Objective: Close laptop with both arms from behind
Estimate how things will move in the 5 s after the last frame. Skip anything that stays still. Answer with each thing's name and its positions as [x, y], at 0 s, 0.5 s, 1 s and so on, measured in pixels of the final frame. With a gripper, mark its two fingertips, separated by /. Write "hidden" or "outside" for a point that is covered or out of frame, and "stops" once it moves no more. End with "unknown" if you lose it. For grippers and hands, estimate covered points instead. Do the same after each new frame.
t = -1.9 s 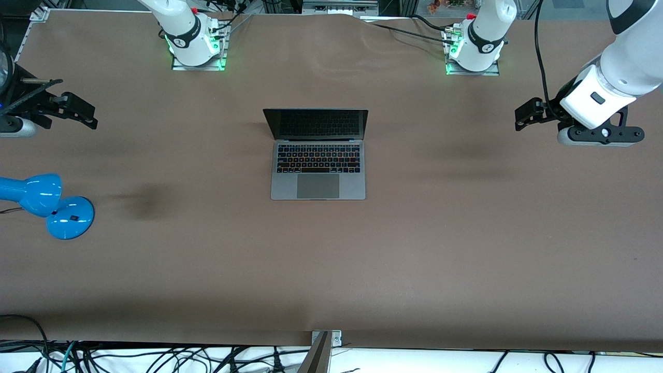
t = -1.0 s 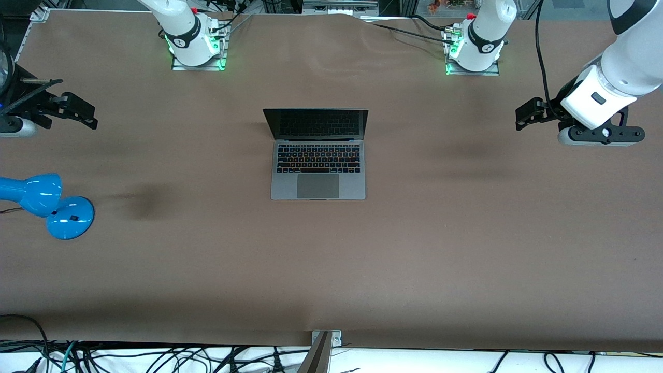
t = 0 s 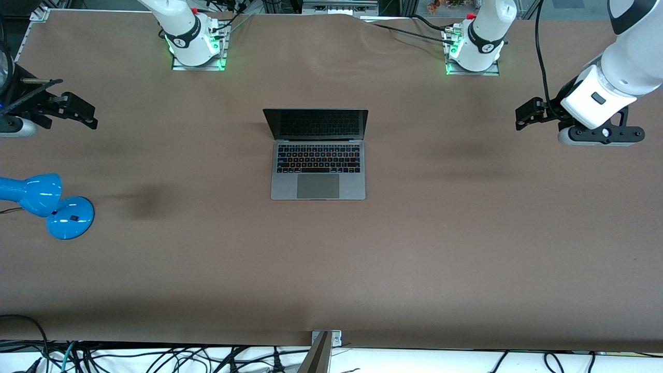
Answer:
robot's left gripper: [518, 127]/[558, 127] [517, 127]/[557, 127] [517, 126]/[557, 127] [514, 126]/[553, 127] [505, 124]/[544, 124] [471, 113]/[510, 112] [421, 100]/[457, 94] [380, 92]/[410, 84] [358, 98]/[377, 91] [361, 100]/[362, 100] [357, 109]/[357, 109]
robot's right gripper: [52, 125]/[94, 125] [52, 125]/[94, 125] [52, 125]/[94, 125] [52, 125]/[94, 125] [64, 126]/[105, 125] [129, 123]/[167, 116] [182, 107]/[217, 102] [223, 86]/[254, 85] [257, 82]/[268, 82] [271, 92]/[272, 92] [278, 107]/[279, 107]

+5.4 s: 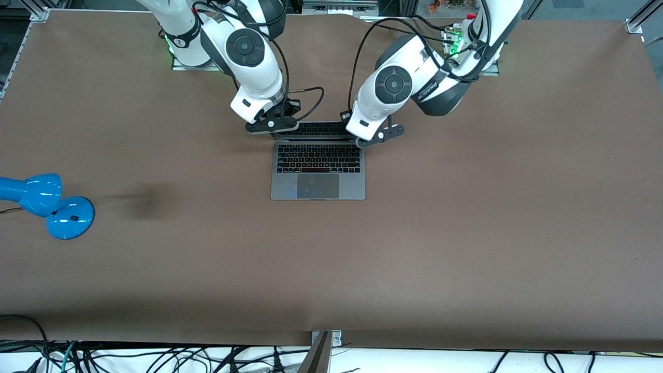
robot's left gripper: [357, 117]/[357, 117] [356, 131]/[356, 131] [357, 143]/[357, 143] [357, 158]/[358, 158] [359, 166]/[359, 166] [359, 172]/[359, 172] [357, 175]/[358, 175] [357, 175]/[358, 175] [352, 184]/[367, 178] [357, 180]/[383, 169] [385, 169]/[416, 158]
robot's right gripper: [282, 121]/[282, 120] [282, 138]/[282, 138] [281, 152]/[281, 152] [279, 168]/[280, 168] [280, 180]/[281, 180] [279, 186]/[279, 186] [282, 189]/[282, 189] [283, 195]/[284, 195] [266, 201]/[287, 201] [223, 197]/[253, 197] [177, 190]/[210, 190]

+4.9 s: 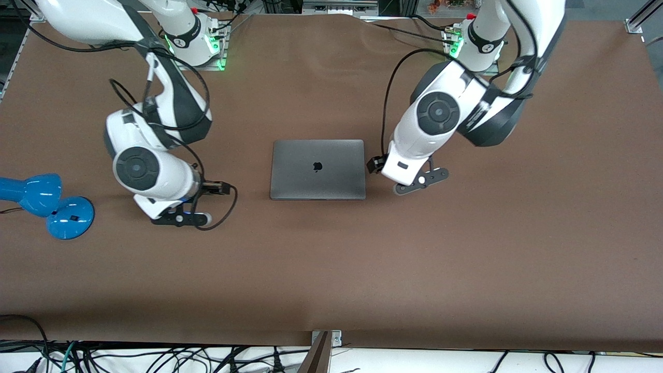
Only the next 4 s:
robot's left gripper: [377, 170]/[407, 160] [428, 168]/[463, 160] [491, 139]/[533, 136] [531, 114]/[576, 113] [545, 117]/[590, 116] [536, 125]/[580, 125] [530, 126]/[572, 126] [536, 128]/[577, 127] [534, 130]/[575, 129]
robot's right gripper: [188, 190]/[220, 192] [133, 190]/[169, 192] [73, 157]/[112, 163] [46, 115]/[88, 119] [49, 125]/[90, 127] stops

